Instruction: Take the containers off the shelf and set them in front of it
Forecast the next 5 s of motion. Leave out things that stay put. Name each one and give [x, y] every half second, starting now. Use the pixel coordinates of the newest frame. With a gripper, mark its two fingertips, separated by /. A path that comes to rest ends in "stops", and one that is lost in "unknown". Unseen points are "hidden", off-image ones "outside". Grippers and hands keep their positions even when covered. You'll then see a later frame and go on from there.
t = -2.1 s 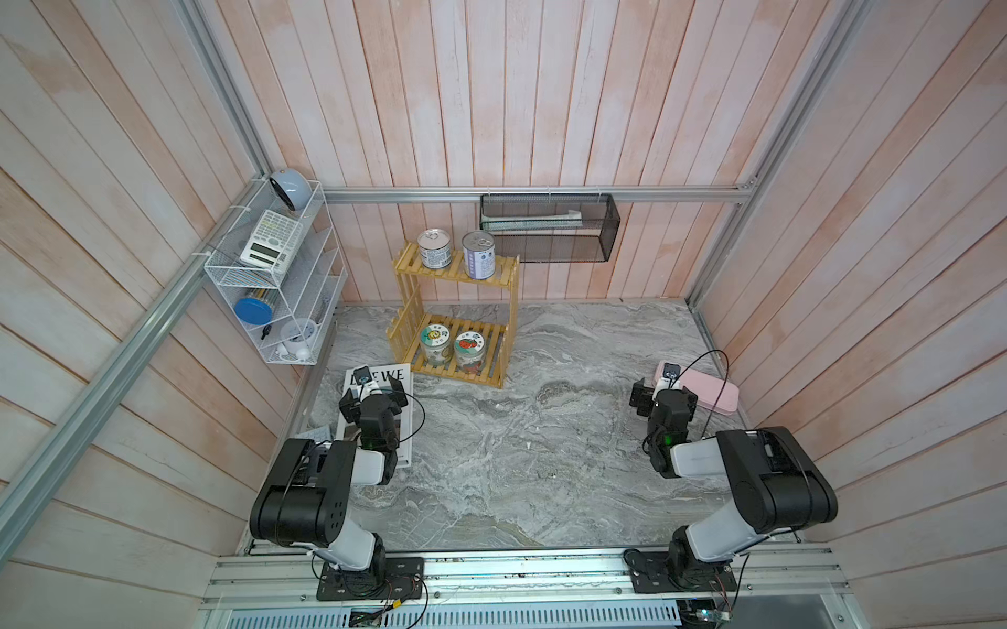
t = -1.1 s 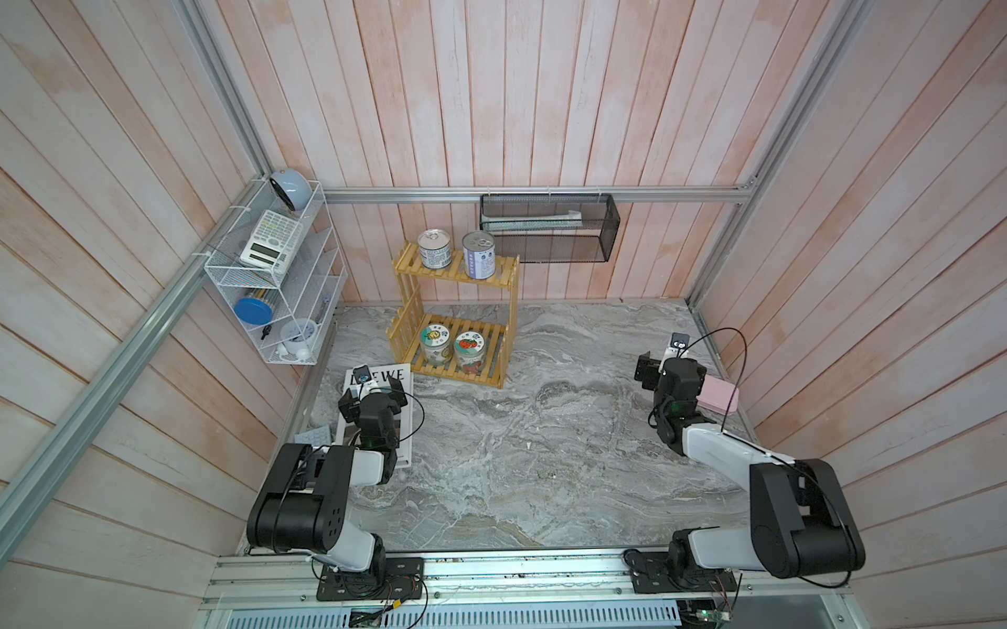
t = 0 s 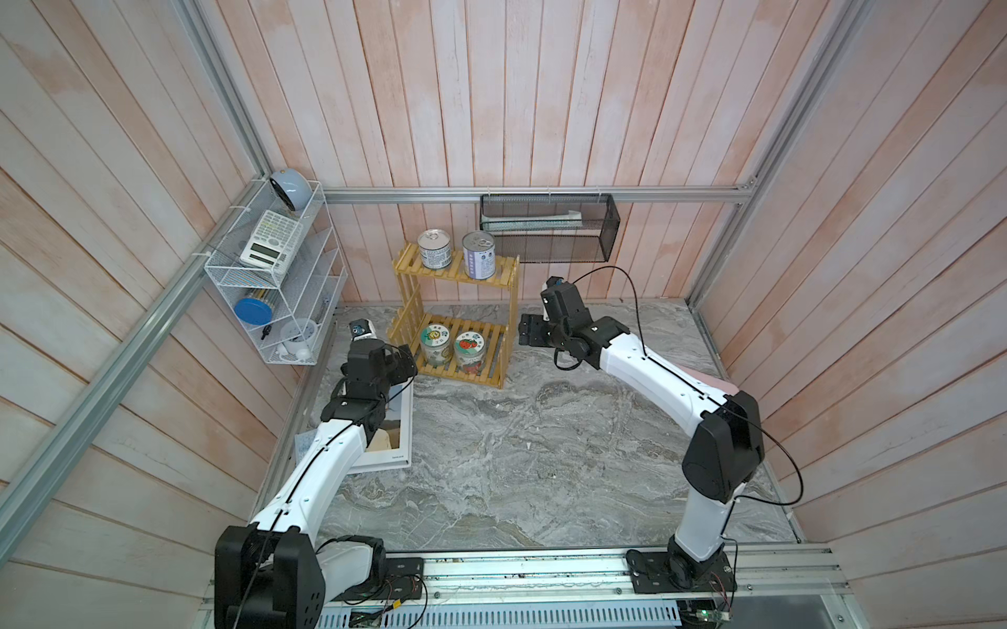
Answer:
wooden two-tier shelf: [455, 314] [455, 314] [455, 314] [456, 314] [469, 318] [489, 320] [505, 323] [512, 324] [516, 323] [520, 322] [526, 330]
white tin can: [434, 248] [434, 248] [434, 248] [436, 248] [447, 253] [465, 257] [483, 259] [490, 259] [496, 258] [501, 257] [504, 265]
purple-labelled tin can: [478, 255] [478, 255] [478, 255] [480, 255] [494, 255] [514, 256] [531, 258] [539, 258] [544, 259] [550, 259] [555, 267]
jar with green and yellow lid: [436, 344] [436, 344] [436, 344] [437, 344] [452, 351] [470, 353] [486, 356] [492, 356] [495, 355] [498, 354] [503, 364]
jar with tomato-picture lid: [469, 351] [469, 351] [469, 351] [470, 351] [488, 354] [507, 354] [524, 356] [530, 357] [533, 357] [536, 357] [540, 366]
robot's left gripper: [366, 361]/[406, 349] [371, 366]/[410, 355] [371, 366]/[411, 355] [370, 367]/[410, 355] [364, 368]/[403, 355] [381, 347]/[419, 338] [425, 323]/[454, 321] [445, 335]/[467, 333] [454, 341]/[464, 340] [460, 342]/[465, 341] [463, 353]/[468, 353]
robot's right gripper: [518, 327]/[550, 329] [491, 335]/[520, 335] [496, 339]/[518, 340] [498, 339]/[512, 340] [520, 338]/[531, 340] [540, 338]/[550, 341] [557, 340]/[567, 343] [565, 342]/[573, 345] [569, 343]/[576, 345] [571, 344]/[577, 346] [577, 352]/[583, 353]

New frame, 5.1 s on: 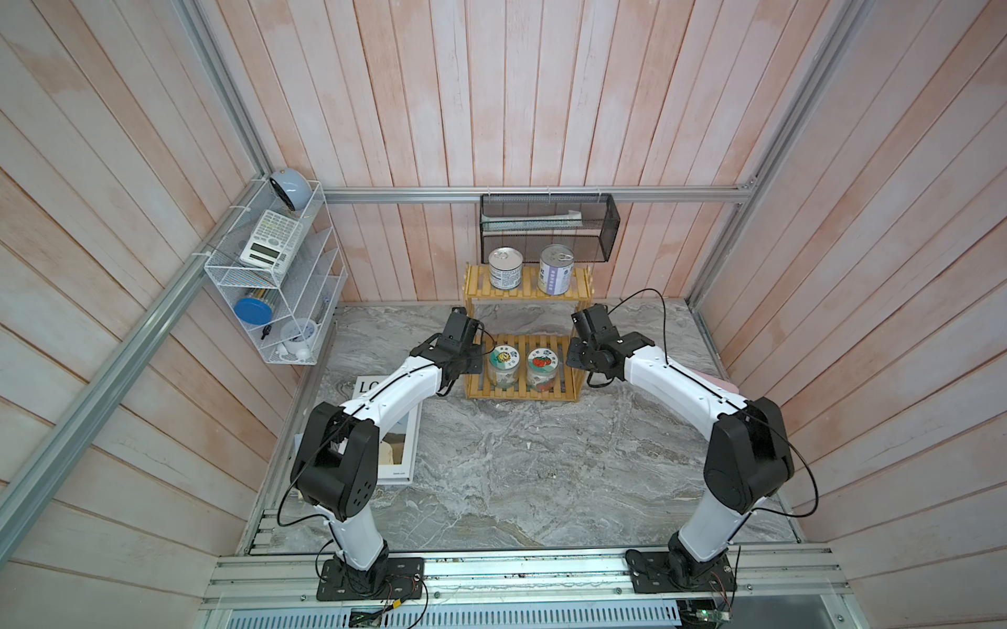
jar with green and yellow lid: [504, 366] [507, 374] [510, 381] stops
jar with tomato-picture lid: [541, 368] [545, 375] [549, 382] stops
robot's left gripper: [465, 357]/[470, 357] [468, 374]/[473, 374] [471, 381]/[476, 381] [466, 387]/[479, 387] [451, 384]/[491, 385] [440, 370]/[483, 369] [430, 367]/[470, 363] [446, 365]/[484, 365] stops
robot's right gripper: [579, 355]/[585, 356] [586, 369]/[592, 370] [590, 374]/[597, 375] [589, 376]/[599, 378] [588, 383]/[617, 388] [601, 372]/[643, 377] [584, 325]/[625, 320] [557, 305]/[593, 295] [546, 295]/[581, 284] [541, 284]/[574, 274] [545, 281]/[574, 272]

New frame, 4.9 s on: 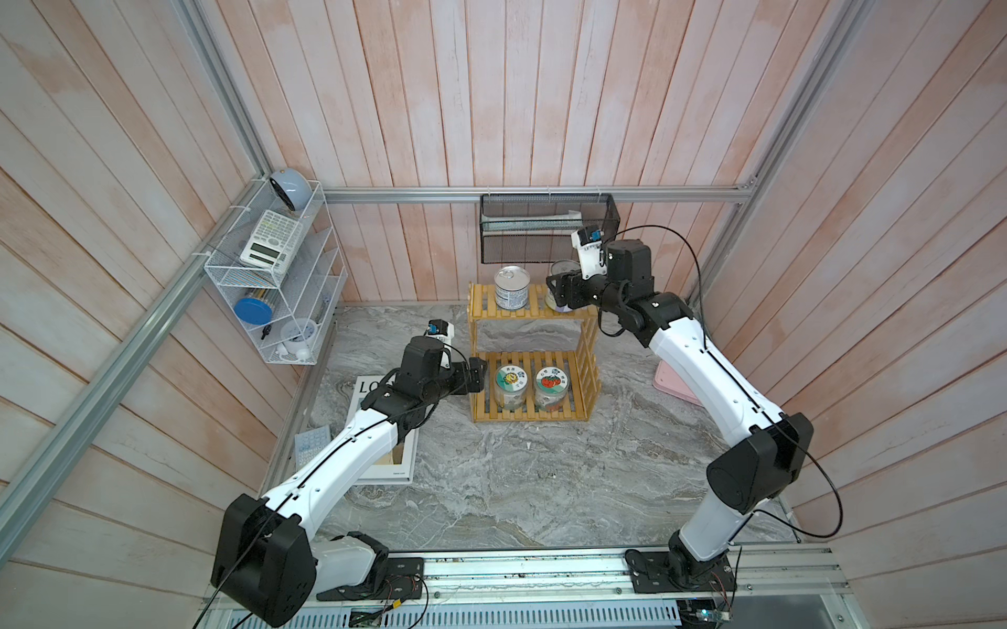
purple-labelled tin can: [565, 286] [568, 286] [571, 332] [574, 388] [568, 411] [563, 434] [560, 443] stops
robot's left gripper: [449, 366]/[486, 365] [449, 368]/[486, 367] [449, 368]/[486, 367] [449, 368]/[486, 367] [449, 368]/[486, 367] [448, 369]/[485, 368] [446, 370]/[483, 369] [445, 370]/[482, 368] [454, 345]/[494, 351] [476, 298]/[518, 308] [484, 294]/[525, 304]
robot's right gripper: [545, 281]/[574, 272] [546, 281]/[576, 273] [560, 304]/[590, 294] [555, 389]/[584, 371] [553, 435]/[581, 418] [547, 444]/[573, 427] [543, 443]/[569, 428] [545, 448]/[576, 431] [553, 433]/[587, 416] [557, 418]/[592, 403] [565, 418]/[598, 406]

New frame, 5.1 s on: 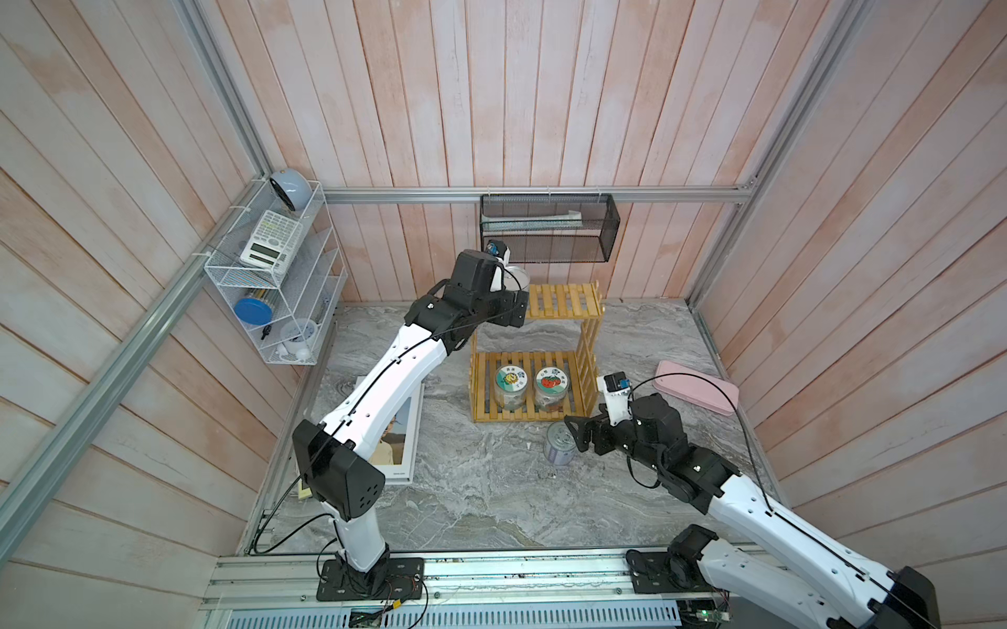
white tin can: [511, 286] [511, 286] [511, 286] [514, 308] [518, 335] [522, 363] [515, 391] [510, 421] [509, 436] stops
robot's left gripper: [485, 292]/[526, 302] [493, 281]/[533, 290] [496, 279]/[528, 286] [495, 278]/[526, 285] [503, 294]/[536, 303] [512, 348]/[544, 364] [503, 387]/[533, 402] [498, 415]/[527, 430] [498, 424]/[526, 440] [500, 429]/[526, 445] [495, 432]/[523, 449]

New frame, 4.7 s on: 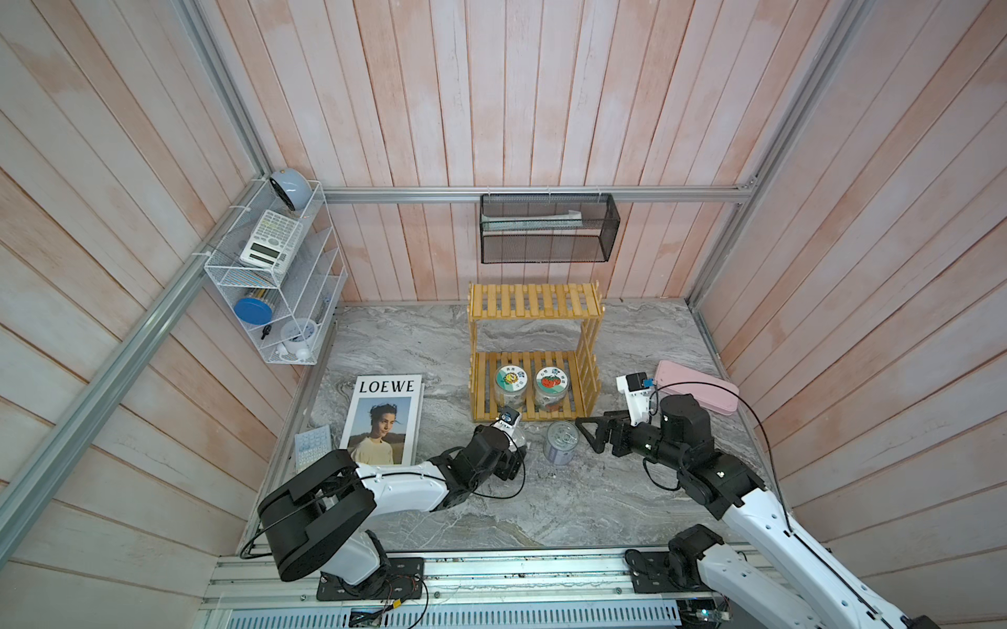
robot's left gripper: [498, 432]/[524, 448] [492, 432]/[523, 450] [491, 424]/[526, 444] [476, 407]/[513, 421] [465, 399]/[500, 405] stops
robot's right gripper: [576, 421]/[603, 415] [571, 424]/[597, 418] [556, 418]/[584, 410] [541, 395]/[574, 389] [536, 380]/[573, 378] [536, 379]/[573, 380] [532, 376]/[569, 379] [531, 378]/[567, 382] [533, 381]/[566, 385] [533, 383]/[567, 386] [537, 371]/[572, 374]

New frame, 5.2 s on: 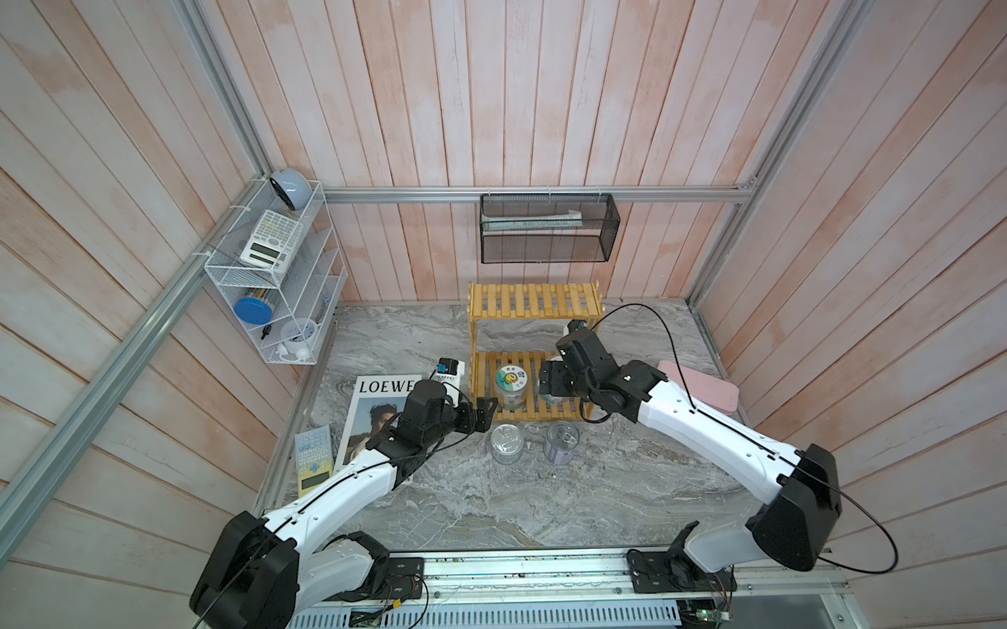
jar with tomato-picture lid: [555, 384] [571, 422] [573, 460] [568, 478] stops
robot's left gripper: [462, 397]/[497, 401] [464, 393]/[498, 398] [463, 390]/[498, 395] [462, 389]/[497, 394] [462, 389]/[497, 394] [470, 384]/[506, 392] [478, 383]/[516, 394] [488, 378]/[528, 391] [516, 370]/[557, 378] [505, 369]/[544, 373] [502, 373]/[540, 375]
robot's right gripper: [540, 374]/[576, 374] [553, 427]/[590, 417] [559, 473]/[593, 454] [552, 488]/[584, 466] [549, 491]/[580, 470] [548, 488]/[582, 467] [554, 482]/[590, 461] [565, 470]/[603, 452] [588, 452]/[626, 443] stops

